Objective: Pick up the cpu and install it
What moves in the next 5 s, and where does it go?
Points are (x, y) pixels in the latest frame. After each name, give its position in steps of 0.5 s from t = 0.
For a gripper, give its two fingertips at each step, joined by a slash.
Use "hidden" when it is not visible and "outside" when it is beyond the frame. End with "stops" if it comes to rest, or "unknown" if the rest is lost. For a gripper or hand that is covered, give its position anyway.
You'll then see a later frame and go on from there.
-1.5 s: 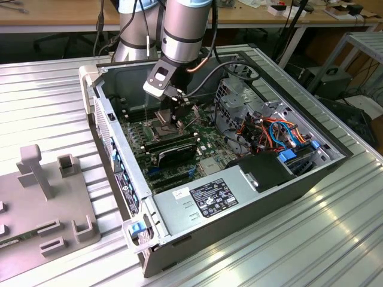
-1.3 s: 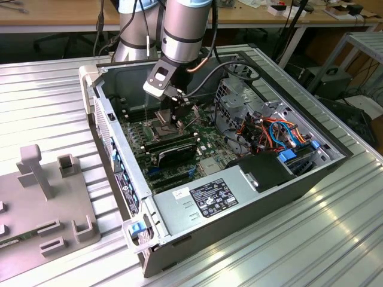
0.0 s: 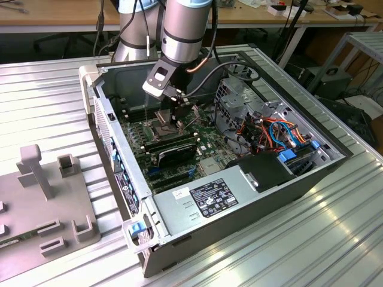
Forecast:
square silver CPU: (166, 117) (166, 118) (166, 119) (166, 121) (166, 122) (166, 122) stops
gripper: (173, 122)/(165, 110) (172, 122)/(165, 110) (172, 124)/(165, 112) (172, 126)/(165, 114) (172, 127)/(165, 115) (172, 128)/(164, 116) (171, 129)/(163, 118) stops

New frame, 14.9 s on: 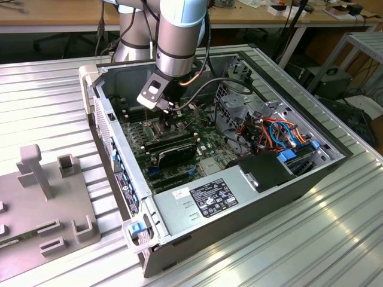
gripper: (167, 128)/(162, 120) (165, 125)/(164, 124) (165, 125)/(165, 124) (165, 126)/(164, 126) (164, 126)/(164, 126) (165, 123)/(165, 123) (166, 119)/(166, 119) (167, 115)/(167, 115) stops

